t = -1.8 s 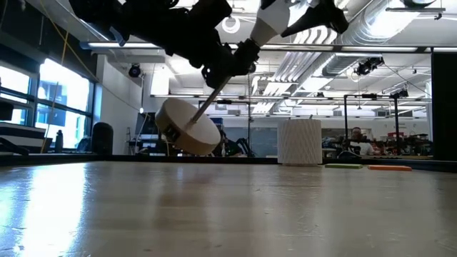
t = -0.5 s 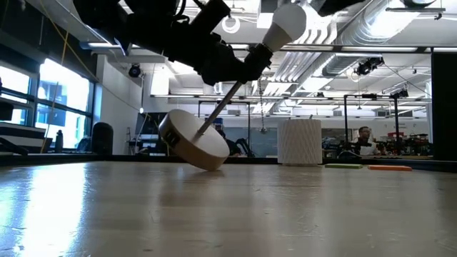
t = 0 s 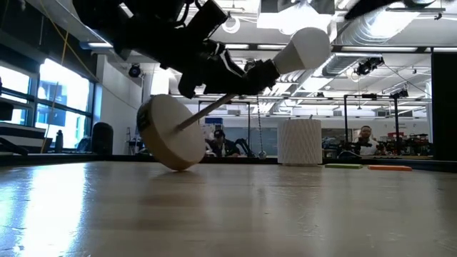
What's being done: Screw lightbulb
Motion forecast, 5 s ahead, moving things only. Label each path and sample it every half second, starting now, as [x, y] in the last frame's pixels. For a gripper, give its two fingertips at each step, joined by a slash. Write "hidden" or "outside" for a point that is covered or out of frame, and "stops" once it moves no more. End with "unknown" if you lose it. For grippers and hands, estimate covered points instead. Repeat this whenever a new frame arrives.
white lightbulb: [303, 50] [306, 45] [301, 47] [302, 44] [299, 26] [300, 32] [302, 37] [302, 40] [302, 41] [302, 43] [298, 32]
lamp with round wooden base: [197, 118] [197, 117] [197, 118] [200, 117] [208, 114] [205, 115] [202, 116] [201, 116] [200, 116] [199, 116] [211, 115]
robot's left gripper: [257, 86]/[257, 91] [259, 84]/[258, 88] [258, 84]/[257, 90] [257, 80]/[257, 86] [258, 75]/[259, 82] [257, 80]/[257, 87] [257, 80]/[256, 87] [257, 79]/[257, 86] [256, 80]/[257, 87] [257, 80]/[257, 86] [263, 80]/[259, 87]
robot's right gripper: [344, 21]/outside [326, 54]/[298, 24] [307, 55]/[287, 33] [280, 44]/[286, 50] [263, 10]/[281, 33] outside/[289, 15] [308, 23]/[291, 14] [333, 45]/[307, 29] [324, 55]/[297, 32] [326, 61]/[300, 40] [356, 16]/outside

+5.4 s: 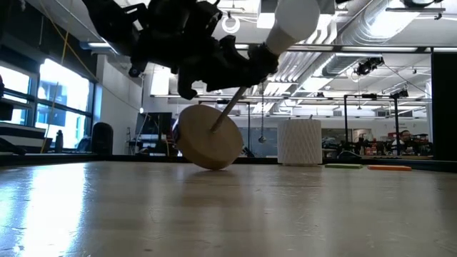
white lightbulb: [293, 22] [295, 21] [293, 22] [289, 20] [286, 18] [284, 17] [283, 18] [281, 21] [276, 29] stops
robot's left gripper: [264, 73]/[260, 80] [265, 72]/[262, 78] [264, 73]/[262, 81] [261, 71]/[262, 79] [263, 67]/[263, 75] [262, 68]/[262, 76] [261, 70]/[262, 77] [261, 69]/[262, 77] [253, 73]/[255, 80] stops
robot's right gripper: [333, 3]/outside [313, 28]/outside [304, 24]/[290, 9] [291, 10]/[297, 17] [297, 3]/[299, 17] outside [299, 28]/outside [286, 31]/[272, 13] [268, 15]/[282, 21] [290, 3]/outside [291, 27]/outside

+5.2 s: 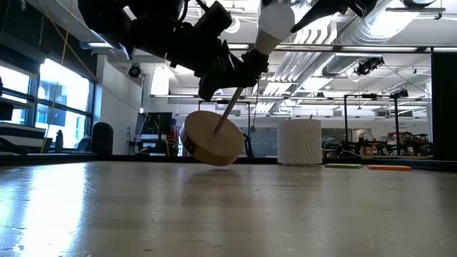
white lightbulb: [275, 26] [272, 26] [267, 26] [267, 26] [268, 27] [266, 26] [264, 27] [264, 29] stops
robot's left gripper: [253, 74]/[255, 81] [253, 73]/[255, 81] [252, 74]/[254, 82] [251, 74]/[253, 82] [251, 74]/[254, 82] [251, 75]/[254, 82] [250, 75]/[253, 82] [243, 76]/[247, 83] stops
robot's right gripper: [290, 32]/[264, 7] [281, 29]/[264, 13] [264, 12]/[271, 19] outside [292, 26]/[264, 1] [274, 25]/[251, 1] [266, 26]/[254, 17] [245, 3]/[258, 14] [273, 26]/[254, 6] [271, 33]/[252, 13] [262, 30]/[256, 23]

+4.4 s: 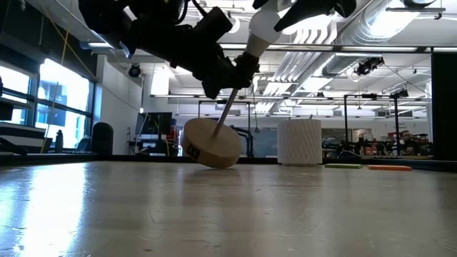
white lightbulb: [264, 31] [266, 31] [260, 29] [258, 34] [258, 36] [258, 35] [257, 27] [260, 17] [252, 31] [245, 35] [245, 35]
lamp with round wooden base: [220, 119] [220, 119] [215, 115] [215, 118] [215, 119] [216, 118] [221, 117] [240, 121] [247, 127] [244, 128] [243, 128]
robot's left gripper: [244, 77]/[248, 83] [245, 77]/[249, 83] [239, 75]/[244, 82] [237, 79]/[242, 85] [238, 78]/[243, 85] [239, 78]/[244, 84] [238, 74]/[244, 80] [258, 69]/[262, 69] [253, 82]/[257, 79] [248, 90]/[253, 84] [243, 101]/[249, 92]
robot's right gripper: [273, 30]/[253, 9] [264, 31]/[254, 22] [246, 13]/[259, 22] outside/[250, 2] [259, 18]/[248, 7] [256, 27]/[251, 22] outside outside outside [336, 1]/[346, 6] [328, 14]/[339, 17]

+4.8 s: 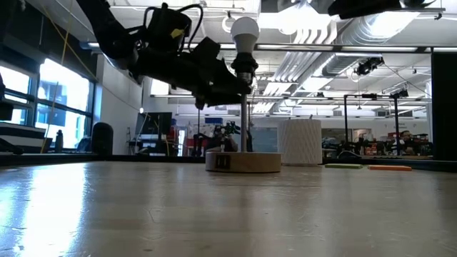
robot's left gripper: [244, 100]/[250, 93] [232, 109]/[238, 104] [204, 103]/[208, 98] [189, 78]/[191, 70] [171, 71]/[173, 60] [165, 67]/[164, 56] [178, 53]/[173, 41] [204, 74]/[200, 66] [234, 87]/[238, 80] [234, 81]/[240, 78] [239, 76]/[245, 69]
robot's right gripper: [329, 12]/[340, 15] [333, 49]/[341, 48] [351, 83]/[336, 87] [342, 61]/[331, 73] [322, 51]/[320, 66] [301, 38]/[300, 55] [303, 8]/[299, 28] [301, 10]/[300, 27] [301, 11]/[300, 30] [300, 17]/[300, 35] [302, 27]/[301, 44]

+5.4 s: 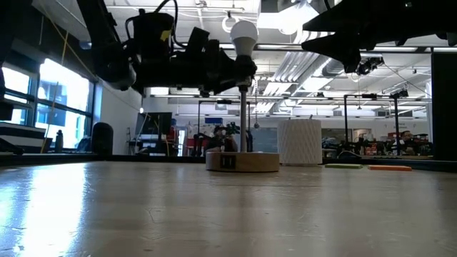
white lightbulb: [244, 38] [244, 37] [244, 36] [244, 35] [244, 34] [245, 33] [247, 34] [250, 38] [254, 41] [255, 45] [256, 50]
lamp with round wooden base: [243, 128] [241, 128] [240, 127] [239, 126] [239, 126] [239, 125] [236, 125] [231, 124] [225, 124] [219, 124] [213, 124]
robot's left gripper: [247, 80]/[255, 73] [248, 81]/[253, 77] [245, 78]/[251, 75] [244, 81]/[250, 79] [244, 81]/[250, 80] [245, 82]/[250, 81] [242, 83]/[248, 85] [242, 82]/[248, 84] [243, 79]/[249, 84] [238, 87]/[241, 96] [237, 91]/[239, 100]
robot's right gripper: [302, 28]/[301, 45] [302, 28]/[301, 45] [301, 38]/[302, 53] [301, 66]/[308, 76] [299, 58]/[306, 73] [292, 22]/[295, 39] [256, 17]/[261, 36] [251, 5]/[259, 19] [292, 19]/[302, 27] [318, 59]/[330, 70] [298, 37]/[311, 55]

